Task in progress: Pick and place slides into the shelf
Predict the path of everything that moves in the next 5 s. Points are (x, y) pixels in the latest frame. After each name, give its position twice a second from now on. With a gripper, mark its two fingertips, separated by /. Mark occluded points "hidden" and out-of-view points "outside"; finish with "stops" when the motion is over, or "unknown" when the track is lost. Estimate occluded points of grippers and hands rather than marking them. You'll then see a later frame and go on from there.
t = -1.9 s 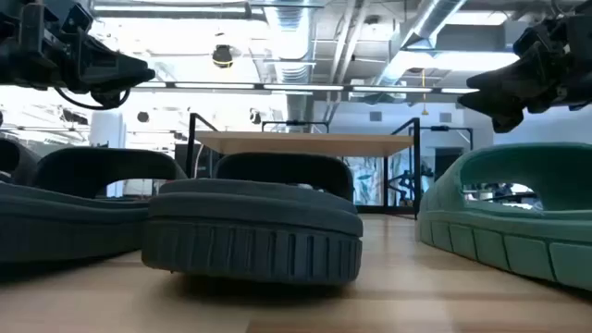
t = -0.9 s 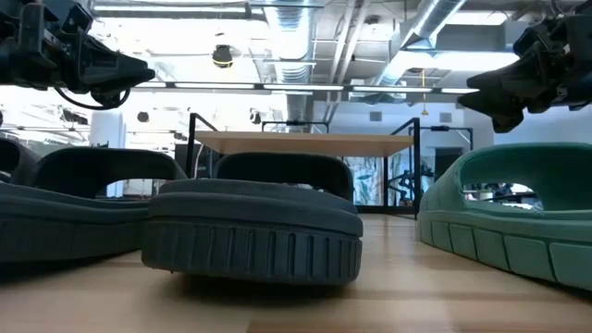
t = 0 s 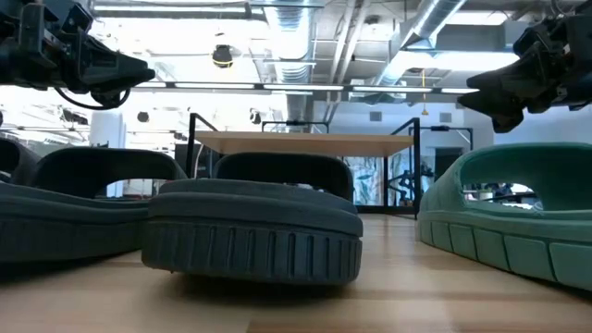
robot's left gripper: (154, 76)/(149, 71) (154, 77)/(149, 69) (157, 78)/(157, 66) (157, 81)/(158, 69) outside outside (113, 29)/(104, 21) outside outside outside outside
robot's right gripper: (466, 88)/(456, 101) (466, 88)/(456, 101) (466, 82)/(456, 96) (463, 42)/(455, 71) outside/(469, 3) outside outside outside outside outside outside

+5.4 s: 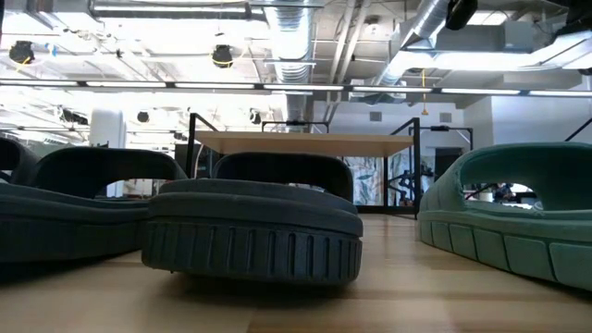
black slide sandal: hidden hidden hidden hidden hidden hidden hidden hidden (209, 35) (242, 43) (256, 61)
robot's left gripper: outside outside outside outside outside outside outside outside (196, 6)/(196, 6) (252, 34)/(252, 34) (277, 46)/(277, 46)

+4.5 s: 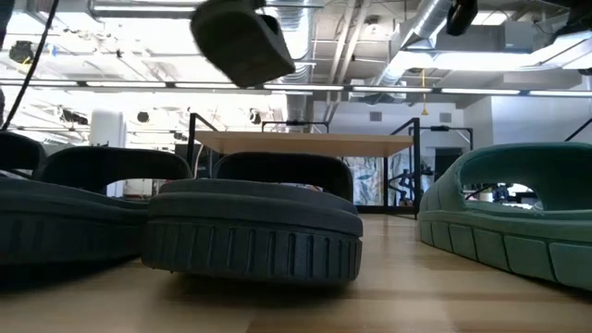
black slide sandal: (242, 43) (256, 61) (258, 83) (245, 105) (238, 114) (237, 115) (235, 115) (234, 115) stops
robot's left gripper: (252, 34)/(252, 34) (277, 46)/(277, 46) (261, 78)/(261, 78) (252, 101)/(252, 101) (248, 109)/(248, 109) (245, 111)/(245, 111) (242, 112)/(242, 113) (242, 114)/(242, 115) (242, 114)/(243, 117) (241, 115)/(242, 120) (235, 116)/(235, 123)

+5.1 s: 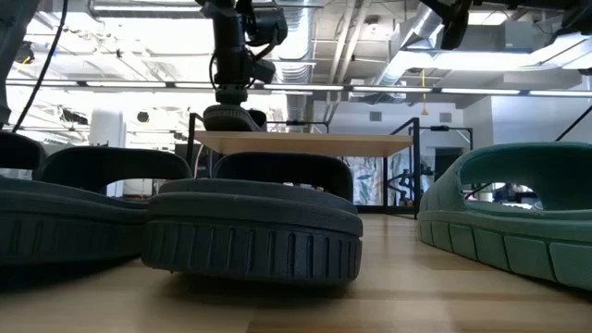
robot's left gripper: (235, 115)/(234, 123) (236, 111)/(235, 119) (238, 96)/(238, 104) (227, 50)/(226, 57) (218, 2)/outside outside outside (14, 21)/outside outside outside outside

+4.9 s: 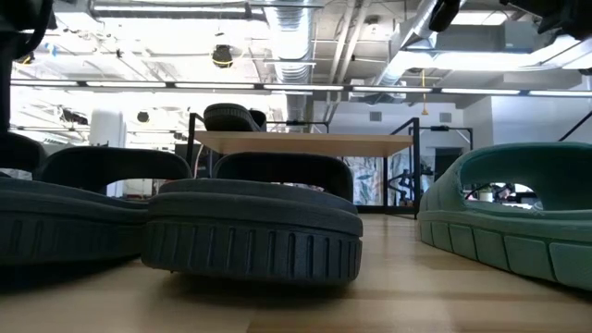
black slide sandal: (234, 119) (234, 119) (234, 119) (234, 119) (234, 119) (234, 119) (234, 119) (234, 119) (233, 118) (228, 117) (222, 116)
black slide sandal: (16, 165) (23, 146) (30, 128) (84, 105) (170, 78) (255, 52) (295, 73) (299, 112) (288, 115) (283, 116) (279, 117)
robot's left gripper: outside outside outside (115, 44)/(115, 44) (241, 1)/(241, 1) (286, 26)/(286, 26) (299, 83)/(299, 83) (302, 109)/(302, 109) (285, 118)/(285, 118) (279, 121)/(279, 122) (274, 119)/(274, 120)

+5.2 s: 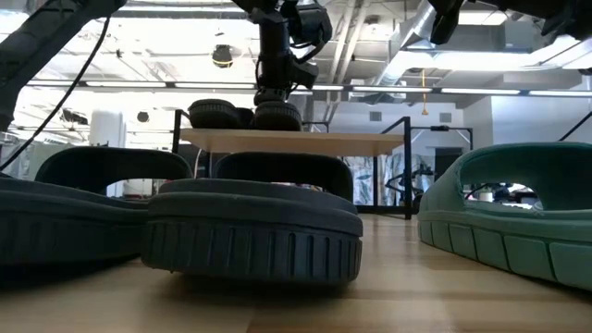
robot's left gripper: (276, 119)/(275, 119) (277, 117)/(275, 121) (280, 114)/(277, 121) (281, 108)/(277, 115) (282, 71)/(281, 76) (294, 40)/(294, 39) (300, 73)/(298, 71) (316, 74)/(313, 74) (321, 99)/(318, 100) (312, 110)/(309, 111) (308, 117)/(305, 117)

